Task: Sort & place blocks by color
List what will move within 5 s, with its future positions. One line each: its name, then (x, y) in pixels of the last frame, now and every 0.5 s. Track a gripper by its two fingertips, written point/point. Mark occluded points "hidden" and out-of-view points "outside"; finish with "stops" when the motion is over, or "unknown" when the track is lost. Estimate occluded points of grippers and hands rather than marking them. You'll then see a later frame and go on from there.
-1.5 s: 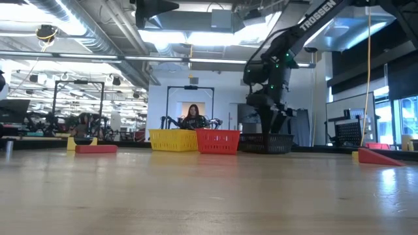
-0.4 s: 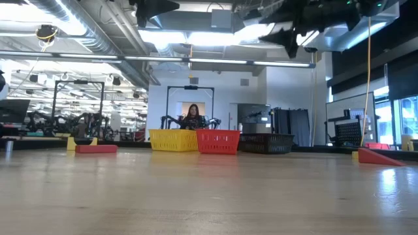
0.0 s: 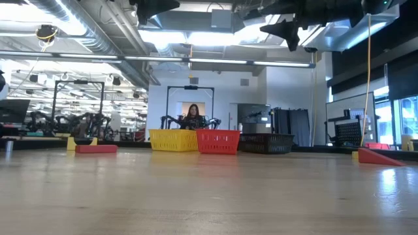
yellow arch block: (82, 144) (82, 144) (82, 144) (82, 144) (82, 144) (82, 144) (86, 143) (114, 112) (168, 43) (180, 28) (181, 59)
robot's left gripper: (180, 4)/outside (178, 16)/outside (121, 86)/(134, 80) (90, 113)/(98, 115) (95, 128)/(100, 129) (86, 143)/(88, 144) (87, 149)/(89, 151) (116, 126)/(118, 126) (177, 35)/(179, 29) (186, 24)/(188, 17) (184, 44)/(187, 39)

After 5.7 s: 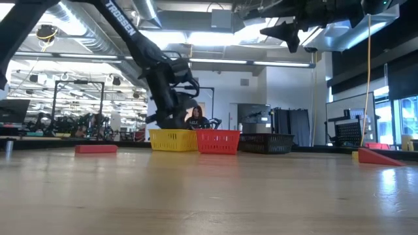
robot's left gripper: (178, 139)/(183, 138) (175, 141)/(185, 139) (188, 90)/(198, 80) (183, 24)/(184, 3) (176, 20)/(177, 1) (176, 20)/(177, 2) (176, 20)/(177, 2) (176, 21)/(177, 4) stops
robot's right gripper: (261, 17)/(260, 32) (261, 17)/(260, 33) (261, 17)/(260, 33) (261, 17)/(260, 33) (261, 17)/(260, 33) (260, 16)/(260, 33) (260, 16)/(260, 33) (260, 18)/(261, 36) (324, 104)/(340, 109) (347, 139)/(366, 141) (348, 147)/(374, 150)

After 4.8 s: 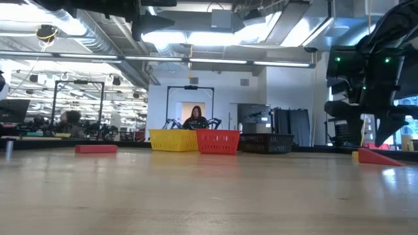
small yellow block: (364, 156) (364, 156) (344, 143) (271, 64) (219, 20) (210, 5) (212, 2) (214, 1) (214, 1) (200, 11) (175, 21)
robot's left gripper: (175, 23)/(177, 5) (174, 24)/(178, 6) (174, 25)/(178, 8) (176, 27)/(179, 8) (202, 31)/(204, 6) (217, 15)/outside (229, 8)/outside (219, 6)/outside (219, 4)/outside (213, 14)/(213, 3) (176, 31)/(176, 23)
robot's right gripper: (355, 145)/(377, 146) (348, 152)/(376, 156) (353, 154)/(364, 155) (258, 49)/(260, 57) (211, 9)/(212, 19) outside/(206, 5) outside outside outside outside/(210, 4) (258, 8)/(260, 34)

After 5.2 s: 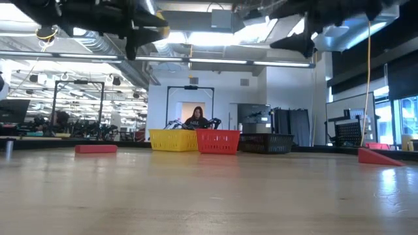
robot's left gripper: (168, 35)/(169, 26) (168, 40)/(169, 31) (176, 107)/(181, 104) (178, 137)/(183, 136) (173, 128)/(186, 125) (185, 43)/(193, 29) (161, 8)/outside (161, 7)/outside (161, 9)/outside (161, 10)/outside (160, 12)/outside
robot's right gripper: (269, 19)/(270, 46) outside/(267, 28) (270, 4)/(267, 35) (269, 8)/(267, 39) (269, 8)/(267, 40) (269, 8)/(267, 40) (272, 3)/(267, 36) outside/(267, 35) outside/(364, 38) outside outside

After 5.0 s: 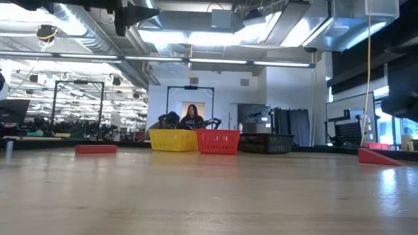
long yellow rectangular block: hidden hidden (413, 123) (294, 34) (259, 26) (235, 17) (228, 14) (221, 13) (211, 12) (193, 18) (179, 42)
robot's left gripper: (160, 12)/outside (160, 12)/outside (160, 12)/outside (160, 12)/outside (161, 12)/outside (197, 23)/(199, 0) (230, 15)/outside (230, 10)/outside (227, 7)/outside (191, 12)/(192, 4) (184, 36)/(186, 29)
robot's right gripper: outside outside outside (280, 24)/(276, 37) (253, 25)/(251, 36) (235, 17)/(235, 28) (226, 10)/(225, 21) (225, 7)/(225, 18) (226, 6)/(225, 18) (251, 1)/(250, 25) (284, 29)/(285, 45)

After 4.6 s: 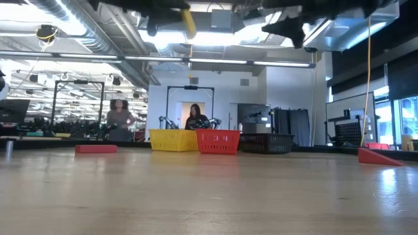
long yellow rectangular block: (187, 20) (177, 48) (177, 78) (178, 110) (177, 126) hidden hidden hidden hidden hidden hidden
robot's left gripper: (189, 15)/(190, 7) (180, 42)/(183, 36) (163, 69)/(167, 64) (180, 103)/(185, 101) (180, 121)/(186, 120) (179, 117)/(188, 114) (191, 55)/(199, 43) (169, 4)/outside outside stops
robot's right gripper: (261, 5)/(259, 28) (280, 27)/(284, 42) (286, 44)/(297, 52) (286, 58)/(299, 64) (284, 60)/(298, 68) (280, 60)/(294, 71) (275, 55)/(282, 68) outside/(265, 12) outside/(265, 16) (312, 84)/(324, 96) (366, 150)/(378, 153)

